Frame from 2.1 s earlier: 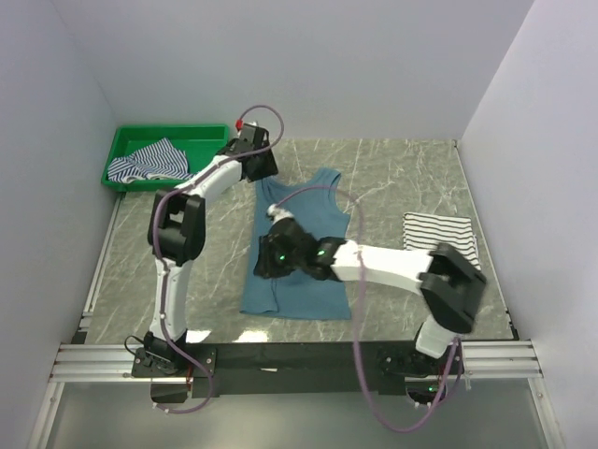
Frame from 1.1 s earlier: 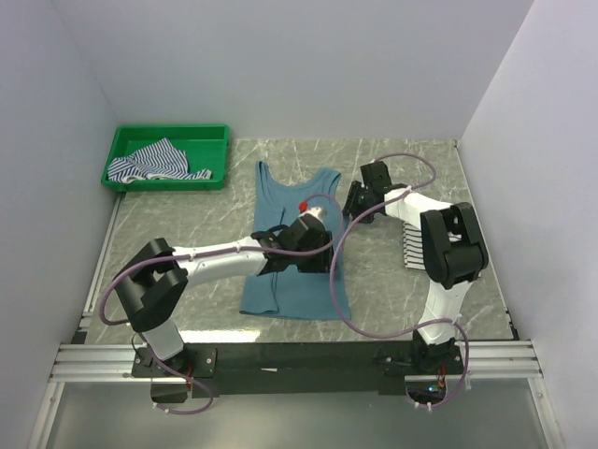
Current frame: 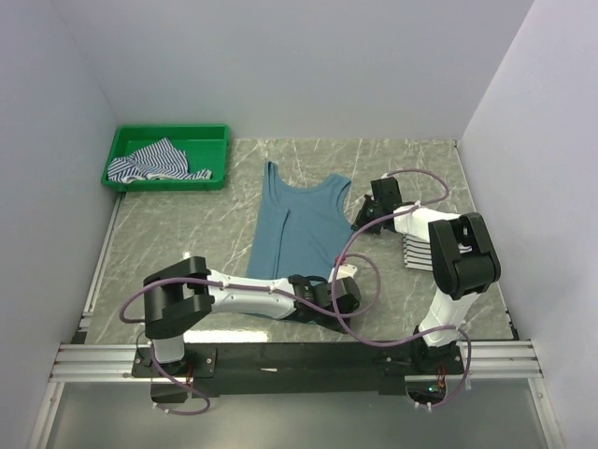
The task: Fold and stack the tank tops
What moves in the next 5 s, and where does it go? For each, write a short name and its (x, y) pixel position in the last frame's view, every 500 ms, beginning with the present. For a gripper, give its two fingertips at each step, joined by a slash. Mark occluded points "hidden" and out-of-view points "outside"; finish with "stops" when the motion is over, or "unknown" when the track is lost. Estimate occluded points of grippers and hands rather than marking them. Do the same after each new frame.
robot's left gripper: (334, 321)/(348, 327) (339, 316)/(349, 320) (344, 320)/(344, 320) (333, 311)/(333, 311) (306, 301)/(306, 301) (278, 310)/(278, 310) (273, 314)/(273, 314) (261, 306)/(275, 303) (302, 290)/(303, 290) (302, 301)/(302, 301) (298, 306)/(298, 306)
robot's right gripper: (354, 227)/(354, 227) (355, 228)/(355, 228) (355, 228)/(355, 228) (359, 222)/(359, 222) (333, 204)/(333, 204) (303, 208)/(303, 208) (298, 213)/(301, 213) (295, 198)/(306, 197) (353, 179)/(359, 181) (341, 195)/(348, 197) (336, 184)/(344, 187)

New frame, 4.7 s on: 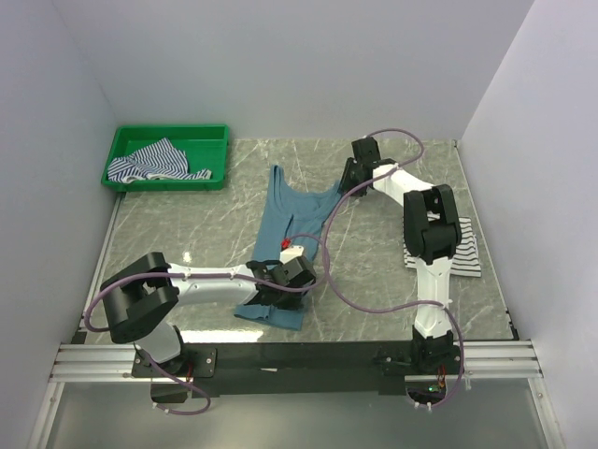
robot's left gripper: (298, 305)/(299, 305) (299, 307)/(299, 307) (302, 310)/(302, 310) (304, 314)/(304, 314) (310, 314)/(310, 314) (319, 301)/(323, 302) (310, 269)/(325, 270) (245, 287)/(259, 282) (249, 306)/(263, 301) (253, 309)/(266, 305) (265, 315)/(269, 314)
robot's right gripper: (339, 191)/(347, 193) (335, 185)/(342, 188) (335, 185)/(336, 186) (335, 182)/(335, 182) (334, 182)/(334, 182) (335, 173)/(341, 174) (333, 156)/(350, 160) (329, 233)/(346, 237) (323, 301)/(338, 303) (316, 320)/(331, 322) (317, 323)/(325, 324)

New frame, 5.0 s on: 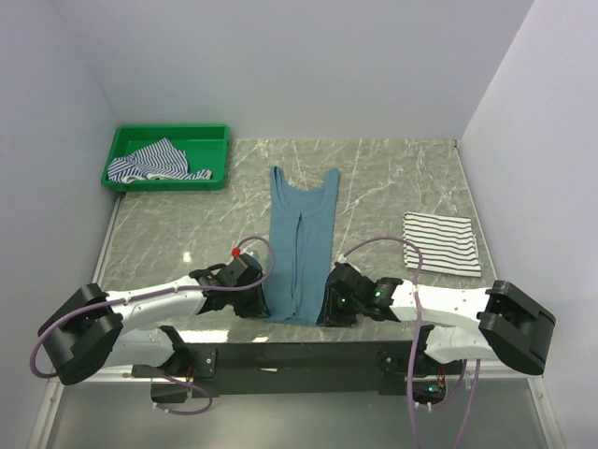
blue tank top: (300, 250) (299, 256) (297, 262) (298, 241) (298, 234) (298, 233) (298, 233) (298, 233) (298, 233) (298, 248) (298, 261)
robot's left gripper: (265, 315)/(269, 314) (265, 326)/(265, 326) (268, 320)/(268, 320) (269, 257)/(269, 257) (259, 222)/(272, 215) (261, 252)/(274, 245) (259, 281)/(274, 271) (265, 278)/(273, 271) (266, 275)/(270, 271) (266, 274)/(266, 274) (267, 311)/(267, 311)
robot's right gripper: (317, 323)/(325, 324) (331, 330)/(331, 330) (327, 320)/(327, 320) (327, 265)/(327, 265) (322, 221)/(333, 223) (323, 249)/(334, 250) (324, 275)/(334, 278) (322, 275)/(332, 279) (323, 271)/(329, 274) (327, 274)/(327, 274) (328, 313)/(328, 313)

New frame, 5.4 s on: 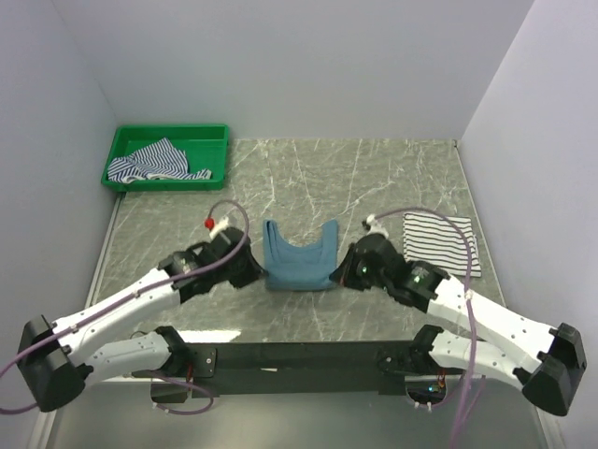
blue tank top: (300, 261) (298, 229) (297, 231) (297, 231) (304, 235) (330, 238) (367, 234) (395, 229) (414, 231) (431, 240) (433, 240)
robot's left gripper: (266, 273)/(266, 273) (267, 192)/(277, 185) (247, 204)/(256, 197) (250, 230)/(261, 223) (267, 240)/(276, 233) (277, 255)/(292, 246) (260, 253)/(276, 249) (260, 264)/(276, 262) (264, 269)/(279, 267) (265, 274)/(279, 273) (257, 267)/(272, 264)
robot's right gripper: (332, 277)/(332, 277) (326, 207)/(332, 209) (330, 222)/(346, 228) (317, 236)/(336, 242) (323, 237)/(327, 238) (353, 232)/(353, 232) (390, 230)/(390, 230) (421, 215)/(421, 215) (438, 209)/(438, 209) (451, 224)/(480, 237) (401, 215)/(430, 227)

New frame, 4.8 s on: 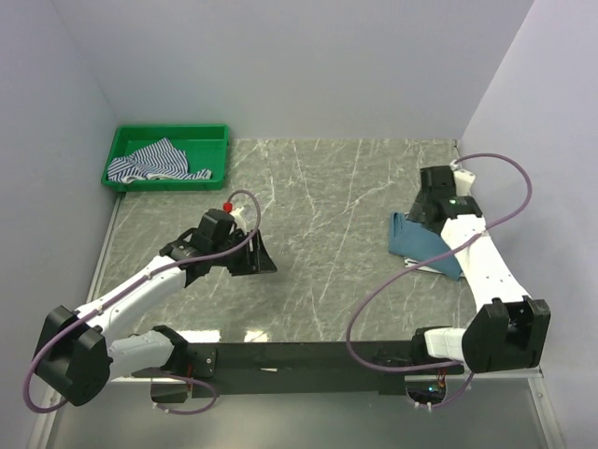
blue and white striped tank top: (155, 164) (155, 164) (155, 164) (155, 164) (155, 162) (173, 132) (263, 153) (287, 212) (274, 218) (274, 218) (286, 205)
robot's left gripper: (261, 271)/(276, 269) (249, 261)/(265, 256) (173, 168)/(187, 147) (140, 175)/(149, 158) (152, 165)/(152, 165) (148, 73)/(148, 73) (237, 51)/(237, 51) (266, 123)/(266, 123) (239, 163)/(239, 163) (244, 162)/(244, 162) (242, 152)/(242, 152)
robot's right gripper: (422, 220)/(450, 232) (355, 224)/(384, 231) (336, 230)/(363, 234) (330, 238)/(356, 240) (331, 242)/(357, 243) (331, 241)/(356, 242) (344, 223)/(371, 226) (334, 207)/(361, 212) (323, 253)/(346, 257) (328, 257)/(337, 259) (357, 234)/(357, 234)

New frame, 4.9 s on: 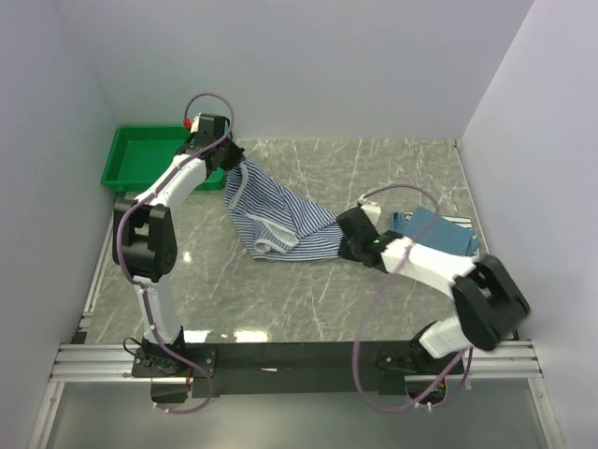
blue and white striped tank top: (278, 217) (307, 171) (267, 178) (295, 204) (306, 214) (306, 214) (306, 214) (298, 206) (294, 206) (292, 209) (296, 160)
robot's left gripper: (244, 157)/(244, 157) (223, 111)/(223, 111) (199, 71)/(199, 71) (239, 185)/(253, 170) (235, 215)/(246, 209) (239, 232)/(247, 228) (242, 233)/(249, 230) (241, 216)/(241, 216) (184, 108)/(184, 108) (192, 114)/(192, 114) (206, 59)/(206, 59)
robot's right gripper: (344, 249)/(344, 249) (381, 207)/(381, 207) (377, 199)/(377, 199) (357, 241)/(357, 241) (357, 242)/(357, 242) (356, 242)/(356, 242) (357, 244)/(357, 244) (363, 232)/(363, 232) (393, 175)/(393, 175) (407, 175)/(407, 175) (393, 97)/(393, 97)

